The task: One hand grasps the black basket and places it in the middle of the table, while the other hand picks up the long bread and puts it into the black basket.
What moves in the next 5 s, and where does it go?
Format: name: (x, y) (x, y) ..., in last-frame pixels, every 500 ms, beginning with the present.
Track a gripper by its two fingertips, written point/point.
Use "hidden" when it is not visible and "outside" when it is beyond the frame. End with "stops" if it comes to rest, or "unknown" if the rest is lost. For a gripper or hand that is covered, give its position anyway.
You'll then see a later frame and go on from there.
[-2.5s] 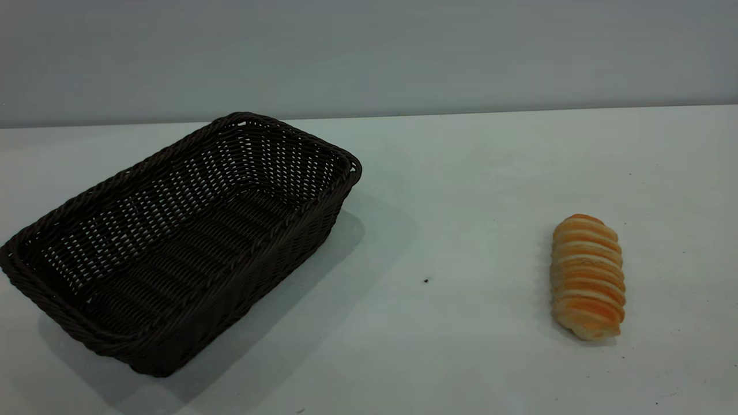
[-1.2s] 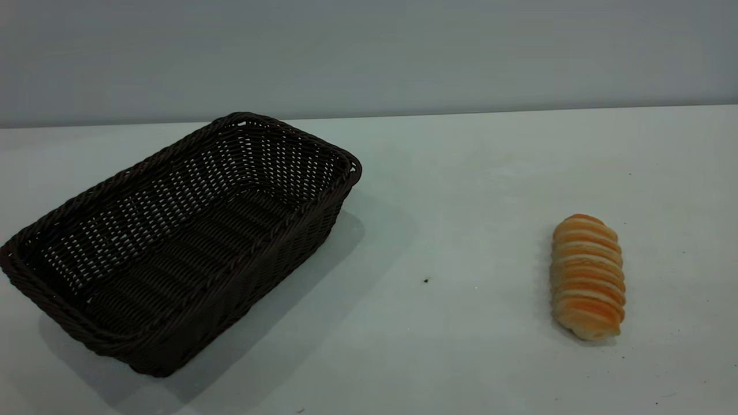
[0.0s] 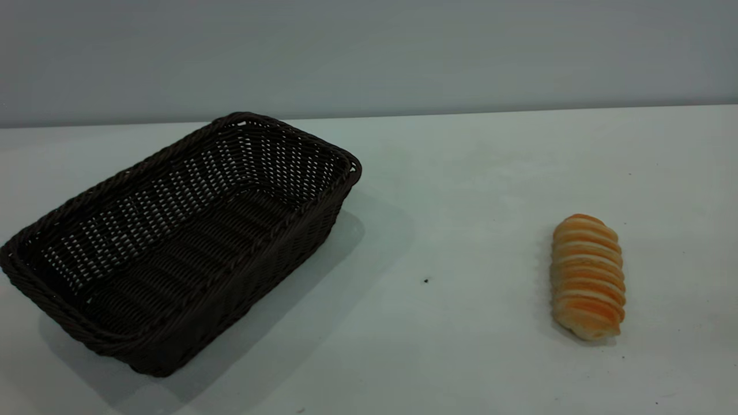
black wicker basket: (184, 242) (184, 242) (184, 242) (184, 242) (190, 237) (217, 243) (292, 235) (334, 253) (338, 258) stops
robot's left gripper: outside outside outside/(18, 312) outside/(60, 291) (35, 304)/(93, 274) (68, 314)/(88, 304) (140, 237)/(153, 233) (194, 246)/(206, 244) (180, 262)/(215, 258) (150, 230)/(203, 230) (134, 155)/(188, 154)
robot's right gripper: outside outside outside outside outside outside outside outside (728, 158)/outside (651, 206)/(706, 200) (621, 246)/(671, 242)

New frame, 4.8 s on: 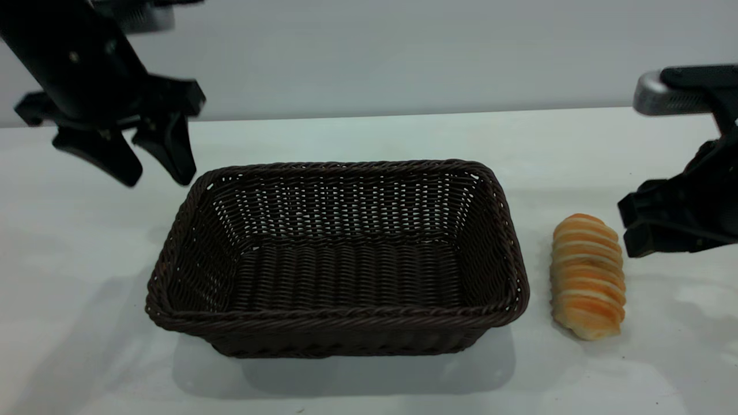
long ridged bread: (588, 277) (587, 277) (589, 275) (606, 215) (522, 149) (429, 185) (402, 248) (399, 258) stops
robot's left gripper: (140, 178)/(194, 177) (125, 136)/(181, 133) (94, 75)/(154, 70) (66, 55)/(130, 51) (43, 32)/(109, 28) outside outside outside outside outside outside
robot's right gripper: (635, 245)/(686, 240) (587, 251)/(634, 246) (587, 284)/(611, 281) (632, 248)/(636, 247) (530, 131)/(534, 130) (420, 190)/(428, 186) (431, 165)/(455, 148) (610, 48)/(631, 38) outside outside outside

